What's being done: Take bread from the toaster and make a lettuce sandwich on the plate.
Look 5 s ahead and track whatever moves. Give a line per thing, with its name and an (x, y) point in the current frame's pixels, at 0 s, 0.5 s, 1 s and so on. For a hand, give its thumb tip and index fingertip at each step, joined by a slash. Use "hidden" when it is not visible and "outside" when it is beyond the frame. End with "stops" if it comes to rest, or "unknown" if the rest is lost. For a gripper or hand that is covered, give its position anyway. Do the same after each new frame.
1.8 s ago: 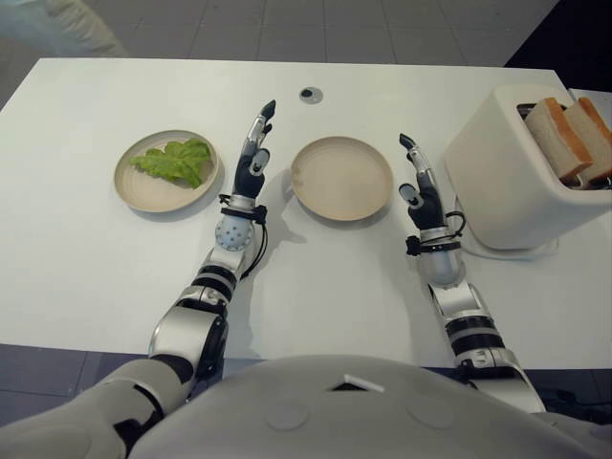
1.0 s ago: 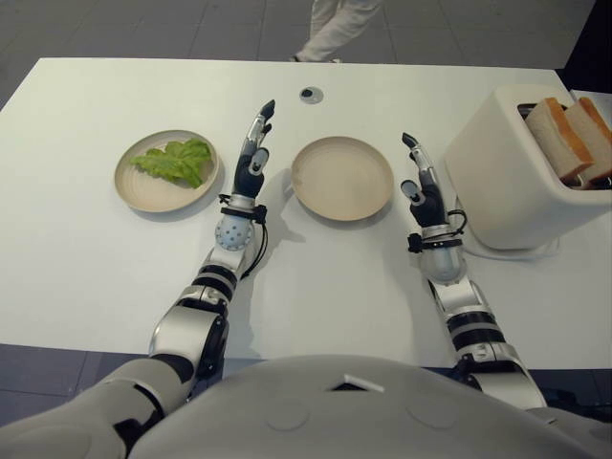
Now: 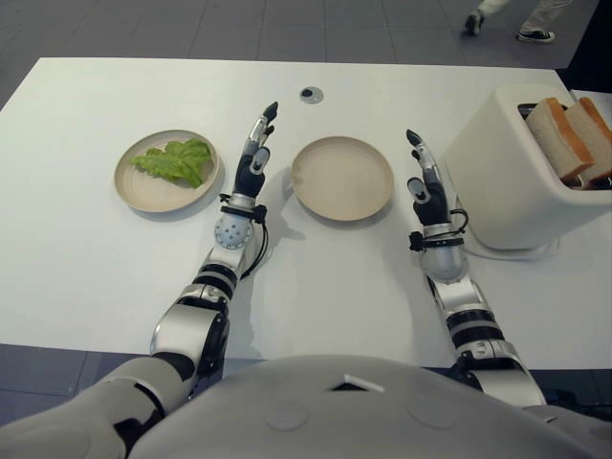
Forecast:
bread slice: (591, 142) (591, 142) (593, 142) (594, 142) (596, 143) (594, 141) (592, 139) (541, 129) (458, 114) (373, 155) (334, 186)
beige plate: (342, 178) (342, 178) (342, 178) (343, 178) (344, 178) (343, 178) (342, 178) (341, 178) (341, 178) (343, 177) (333, 194)
hand on the left: (265, 150)/(276, 102) (263, 149)/(274, 101) (251, 146)/(268, 103) (252, 145)/(268, 102) (253, 144)/(268, 100) (261, 148)/(277, 100) (268, 152)/(285, 100) (269, 153)/(286, 99) (266, 153)/(282, 97) (259, 148)/(271, 94) (253, 159)/(234, 89)
hand on the right: (412, 181)/(407, 130) (417, 179)/(409, 129) (447, 167)/(418, 123) (440, 175)/(423, 108) (433, 182)/(428, 93) (497, 176)/(504, 119) (560, 170)/(580, 145) (556, 140)/(573, 126) (506, 95)/(511, 78) (392, 129)/(393, 118) (350, 164)/(348, 128)

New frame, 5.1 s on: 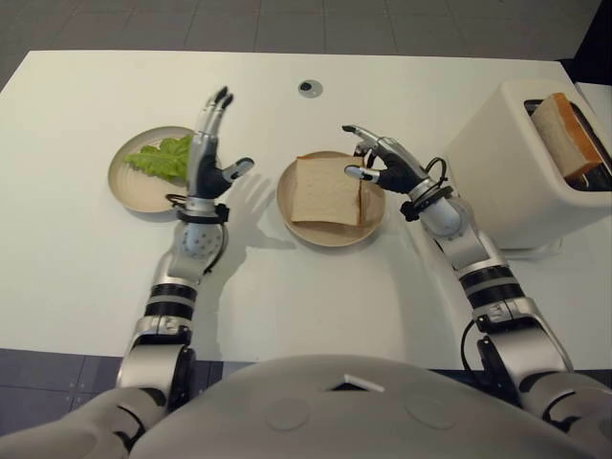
bread slice: (328, 190) (328, 192) (328, 193) (328, 195) (329, 197) (327, 199) (327, 199) (328, 199) (320, 204) (311, 207) (308, 209)
bread slice: (563, 139) (563, 139) (563, 139) (563, 139) (562, 138) (564, 122) (588, 46) (352, 166) (334, 178) (324, 178) (312, 187)
green lettuce leaf: (169, 158) (222, 166) (275, 174) (328, 183) (340, 196) (336, 196) (336, 195) (337, 195) (330, 207) (321, 210) (319, 214)
beige plate: (331, 199) (331, 199) (331, 199) (331, 199) (332, 199) (327, 202) (327, 202) (329, 202) (323, 206) (314, 208) (310, 209)
hand on the left: (251, 162)/(226, 88) (275, 172)/(259, 108) (299, 183)/(293, 127) (322, 194)/(327, 147) (340, 211)/(336, 158) (317, 199)/(311, 139) (289, 175)/(276, 109) (275, 178)/(269, 94) (311, 243)/(335, 166) (306, 252)/(343, 165) (306, 265)/(340, 190)
hand on the right: (346, 170)/(343, 127) (393, 168)/(397, 98) (441, 165)/(451, 69) (488, 163)/(505, 40) outside (534, 153)/(583, 105) outside (361, 150)/(362, 129) (341, 160)/(342, 144) (337, 158)/(335, 142) (321, 168)/(319, 151)

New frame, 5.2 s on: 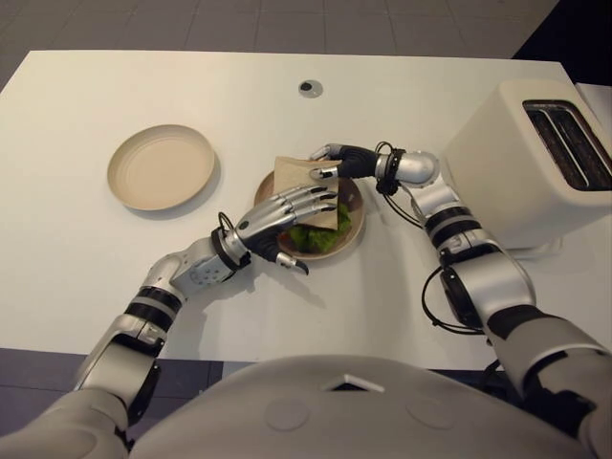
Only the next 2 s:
bread slice: (308, 209) (310, 210) (310, 211) (315, 158) (315, 150)
bread slice: (306, 193) (308, 195) (310, 193) (317, 142) (318, 136)
green lettuce leaf: (319, 216) (322, 218) (322, 219) (321, 162) (319, 157)
beige plate: (310, 209) (313, 210) (313, 211) (318, 158) (320, 151)
hand on the left: (308, 272)/(336, 207) (312, 257)/(334, 203) (312, 273)/(327, 239) (318, 219)/(322, 199) (228, 171)/(263, 76)
hand on the right: (311, 174)/(310, 158) (346, 115)/(344, 82) (356, 271)/(341, 241) (333, 240)/(327, 220) (442, 163)/(430, 95)

